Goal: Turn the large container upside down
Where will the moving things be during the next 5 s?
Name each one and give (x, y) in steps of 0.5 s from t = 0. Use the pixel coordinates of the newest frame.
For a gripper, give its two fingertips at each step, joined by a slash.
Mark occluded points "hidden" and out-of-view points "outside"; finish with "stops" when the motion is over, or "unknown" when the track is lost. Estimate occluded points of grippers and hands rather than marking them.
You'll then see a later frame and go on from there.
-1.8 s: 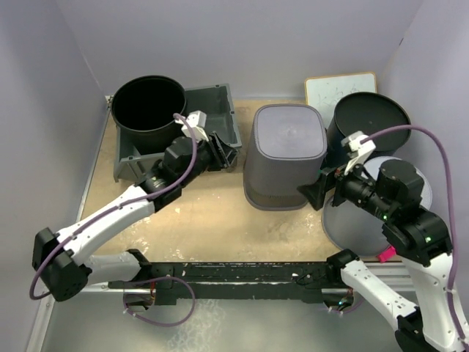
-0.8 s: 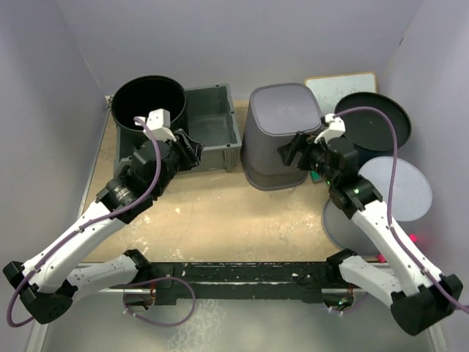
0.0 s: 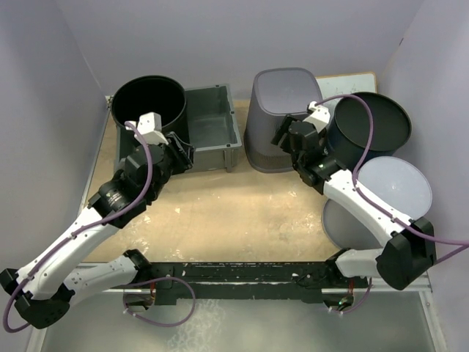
gray square mesh bin: (281, 120) (281, 116) (278, 109) (275, 105) stops
black ribbed bucket: (152, 120) (152, 120) (152, 120) (152, 120) (152, 120) (153, 110) (164, 92) (193, 109) (229, 170) (249, 206) (248, 212)
robot's left gripper: (182, 148)/(192, 146) (181, 150)/(191, 148) (179, 153)/(189, 151) (171, 146)/(182, 144) (173, 101)/(192, 99) (185, 107)/(186, 107) (161, 66)/(163, 66) (199, 112)/(200, 112) (208, 159)/(208, 159) (215, 191)/(220, 190) (193, 181)/(208, 180)
robot's right gripper: (278, 131)/(298, 138) (264, 131)/(286, 138) (250, 114)/(273, 119) (247, 120)/(271, 122) (276, 147)/(301, 147) (288, 158)/(313, 160) (291, 162)/(316, 164) (338, 160)/(363, 170) (332, 154)/(361, 161) (295, 162)/(323, 162) (276, 193)/(300, 196)

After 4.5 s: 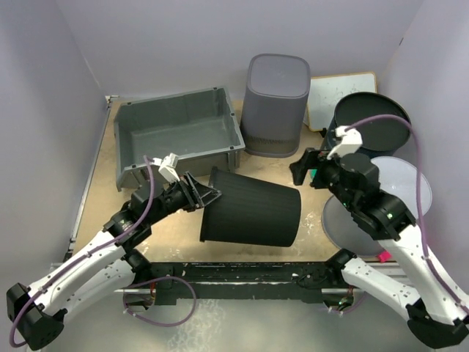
black ribbed bucket: (250, 208) (248, 212) (243, 224) (238, 231) (229, 235) (222, 241) (217, 246) (215, 250) (224, 214) (233, 193) (237, 198)
robot's left gripper: (213, 193)/(220, 191) (193, 182)/(208, 181) (193, 187)/(205, 188) (193, 193)/(204, 194) (191, 199)/(196, 199) (194, 200)/(196, 200) (185, 200)/(196, 201) (189, 203)/(192, 204) (195, 182)/(198, 182) (196, 169)/(198, 168) (186, 180)/(199, 177)
robot's right gripper: (291, 165)/(318, 163) (277, 195)/(301, 198) (278, 208)/(297, 216) (273, 208)/(284, 214) (274, 207)/(282, 212) (275, 205)/(278, 206) (276, 203)/(284, 206) (277, 203)/(285, 206) (282, 197)/(291, 200) (286, 194)/(297, 197) (282, 195)/(296, 199)

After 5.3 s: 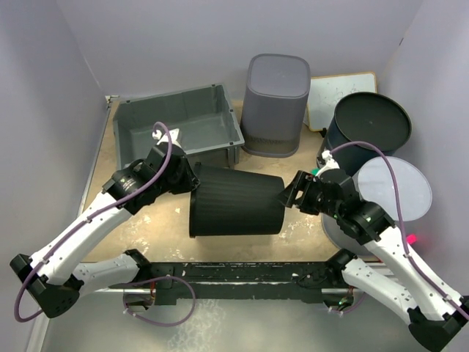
black ribbed bucket: (236, 201) (236, 201) (235, 200) (241, 211) (246, 222) (251, 239) (261, 260) (256, 261) (246, 255) (226, 260) (226, 259)
robot's left gripper: (196, 182)/(198, 181) (197, 182)/(199, 182) (200, 179)/(201, 178) (201, 179)/(204, 178) (214, 190)/(218, 190) (217, 179)/(220, 178) (215, 176)/(219, 176) (217, 163)/(221, 163) (212, 165)/(216, 164) (206, 169)/(209, 169) (183, 167)/(187, 167)
robot's right gripper: (277, 196)/(294, 201) (267, 200)/(283, 204) (268, 199)/(282, 201) (271, 182)/(285, 181) (258, 177)/(268, 174) (253, 185)/(259, 182) (255, 207)/(260, 199) (257, 213)/(262, 203) (262, 203)/(273, 195) (269, 208)/(282, 203) (261, 213)/(274, 206)

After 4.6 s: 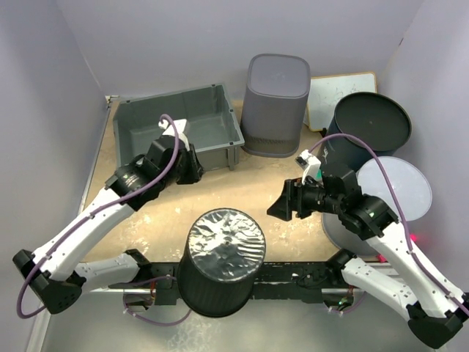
black ribbed bucket: (221, 262) (229, 257) (229, 257) (229, 257) (239, 251) (249, 232) (244, 215) (244, 215) (266, 209) (268, 208) (274, 208)
robot's left gripper: (200, 170)/(203, 169) (180, 167)/(184, 166) (191, 205)/(193, 206) (193, 221)/(198, 224) (208, 219)/(209, 220) (245, 184)/(245, 184) (227, 151)/(232, 152) (189, 204)/(193, 204) (233, 184)/(237, 184) (203, 124)/(216, 124) (218, 191)/(226, 193)
robot's right gripper: (268, 211)/(282, 206) (259, 213)/(271, 205) (254, 214)/(262, 208) (255, 217)/(262, 208) (258, 211)/(264, 205) (271, 200)/(284, 194) (281, 197)/(299, 188) (277, 194)/(296, 183) (283, 175)/(304, 163) (289, 172)/(312, 160) (274, 171)/(295, 158)

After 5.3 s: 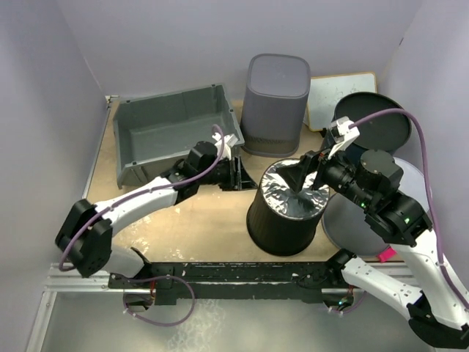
large gray plastic crate: (177, 135) (177, 135) (178, 135) (178, 139) (179, 146) (153, 172) (192, 158) (205, 148) (209, 147) (198, 154) (181, 158)
robot's left gripper: (249, 186)/(256, 186) (196, 128)/(209, 130) (172, 145)/(189, 151) (187, 161)/(198, 165) (189, 164)/(201, 168) (192, 168)/(194, 168) (211, 136)/(213, 135) (216, 121)/(217, 119) (209, 118)/(210, 116) (181, 127)/(181, 125) (147, 146)/(158, 140)
robot's right gripper: (277, 167)/(300, 156) (284, 168)/(308, 158) (285, 173)/(308, 163) (285, 176)/(309, 166) (284, 177)/(307, 167) (281, 176)/(305, 167) (281, 175)/(304, 166) (280, 176)/(304, 167) stops

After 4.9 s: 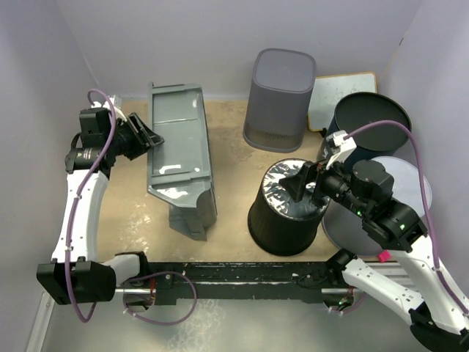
large gray plastic crate: (181, 158) (181, 158) (181, 158) (188, 157) (215, 156) (195, 151) (176, 152) (147, 163) (139, 166) stops
robot's left gripper: (151, 146)/(161, 140) (135, 142)/(153, 137) (146, 145)/(152, 144) (163, 140)/(164, 140) (190, 134)/(191, 134) (157, 134)/(158, 134) (128, 146)/(129, 146) (106, 132)/(122, 126) (166, 126)/(186, 124) (180, 137)/(203, 135) (164, 141)/(188, 137)
robot's right gripper: (280, 179)/(303, 170) (273, 178)/(296, 168) (272, 178)/(294, 169) (271, 178)/(292, 169) (273, 179)/(294, 169) (274, 179)/(295, 170) (274, 180)/(295, 171) (274, 181)/(295, 171) (272, 178)/(294, 169) (284, 165)/(310, 161) (296, 153)/(326, 147)

